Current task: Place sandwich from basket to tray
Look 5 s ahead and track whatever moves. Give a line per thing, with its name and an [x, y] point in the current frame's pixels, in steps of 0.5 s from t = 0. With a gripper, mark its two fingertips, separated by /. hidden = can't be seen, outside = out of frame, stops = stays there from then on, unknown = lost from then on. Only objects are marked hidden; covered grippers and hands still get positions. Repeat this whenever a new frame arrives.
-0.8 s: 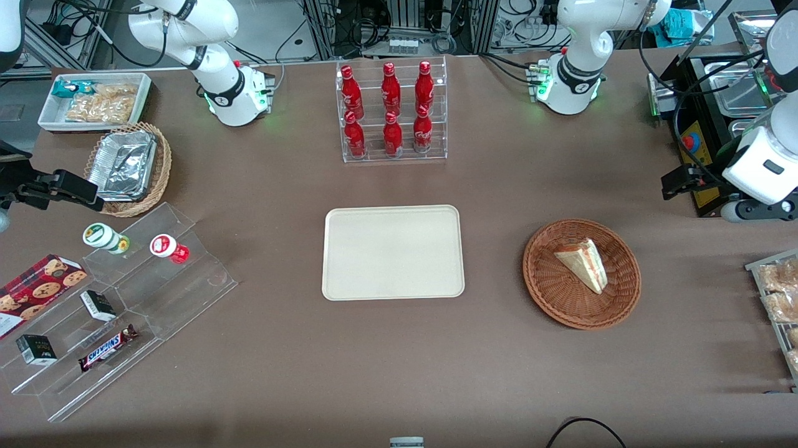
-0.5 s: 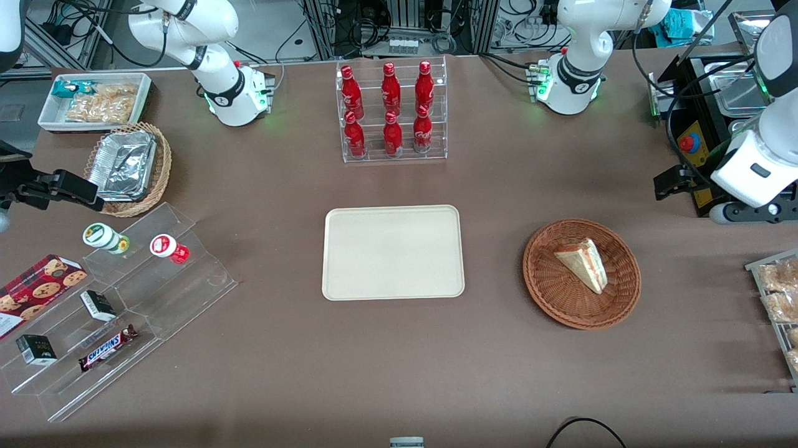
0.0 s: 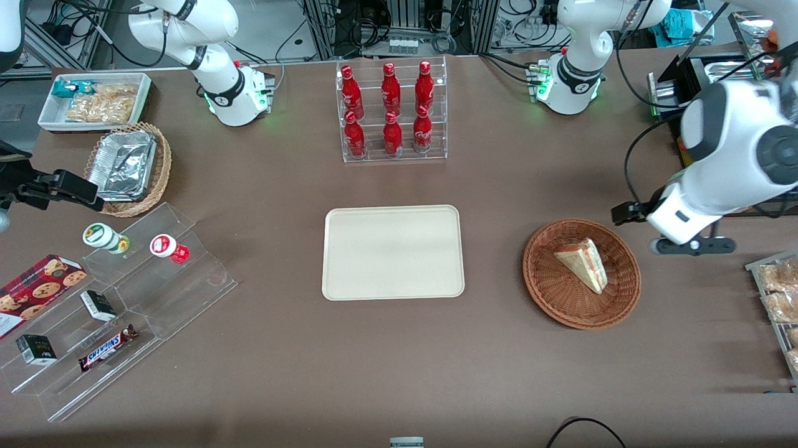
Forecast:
triangular sandwich: [583, 264] [583, 264] [583, 264] [583, 264] [574, 264] [522, 266] [469, 269] [442, 263] [418, 256] [393, 249] [391, 249]
right gripper: [658, 249]/[726, 248] [636, 258]/[689, 244] [616, 261]/[659, 249] [597, 264]/[628, 255] [571, 267]/[594, 260] [518, 272]/[539, 265] [464, 276]/[484, 270] [436, 269]/[456, 263] [409, 260]/[430, 256] [383, 252]/[404, 248] [382, 248]/[425, 235]

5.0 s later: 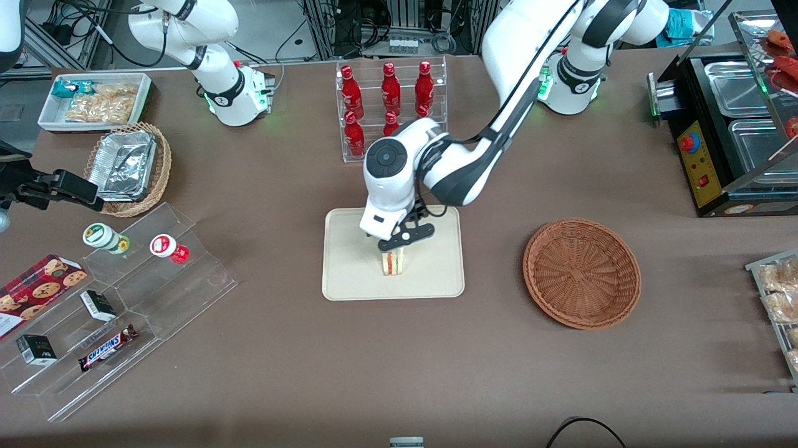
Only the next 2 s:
right gripper: [382, 248]/[426, 234] [447, 261]/[496, 243] [519, 252]/[575, 236] [597, 229]/[661, 218] [675, 205]/[746, 201]

